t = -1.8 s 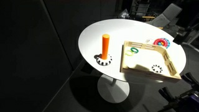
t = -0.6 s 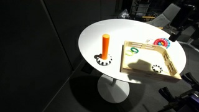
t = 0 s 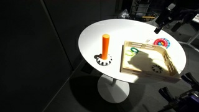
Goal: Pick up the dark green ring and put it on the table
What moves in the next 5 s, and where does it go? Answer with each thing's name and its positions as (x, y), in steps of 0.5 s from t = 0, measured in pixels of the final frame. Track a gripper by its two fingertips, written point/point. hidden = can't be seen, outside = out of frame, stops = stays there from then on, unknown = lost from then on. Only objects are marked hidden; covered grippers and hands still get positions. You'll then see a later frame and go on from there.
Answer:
gripper: (173, 32)/(157, 33) (171, 32)/(156, 34) (170, 32)/(155, 34) (165, 34)/(151, 35) (159, 38)/(146, 39) (150, 41)/(139, 42) (142, 45)/(132, 46) (140, 48)/(130, 49) (135, 50)/(132, 50) (134, 48)/(134, 48) (137, 47)/(132, 47)

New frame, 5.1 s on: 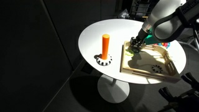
dark green ring: (136, 49) (136, 50) (135, 50) (135, 50) (135, 49) (135, 49) (136, 50) (136, 50) (136, 49) (136, 47) (136, 37)
wooden tray: (149, 60) (149, 60) (149, 61) (148, 60) (148, 60) (148, 60) (148, 60) (148, 60) (147, 59) (146, 58) (145, 57)
black and white striped ring: (157, 69) (157, 69) (157, 68) (156, 69) (156, 69) (156, 69) (156, 68) (156, 68) (156, 67) (154, 66) (153, 66)
gripper: (137, 46)/(131, 47) (139, 47)/(130, 48) (139, 49)/(129, 50) (134, 49)/(131, 50) (132, 49)/(132, 49) (134, 49)/(130, 50) (135, 49)/(129, 50) (135, 50)/(130, 50) (134, 50)/(132, 50) (133, 47)/(132, 47) (133, 38)/(132, 38)

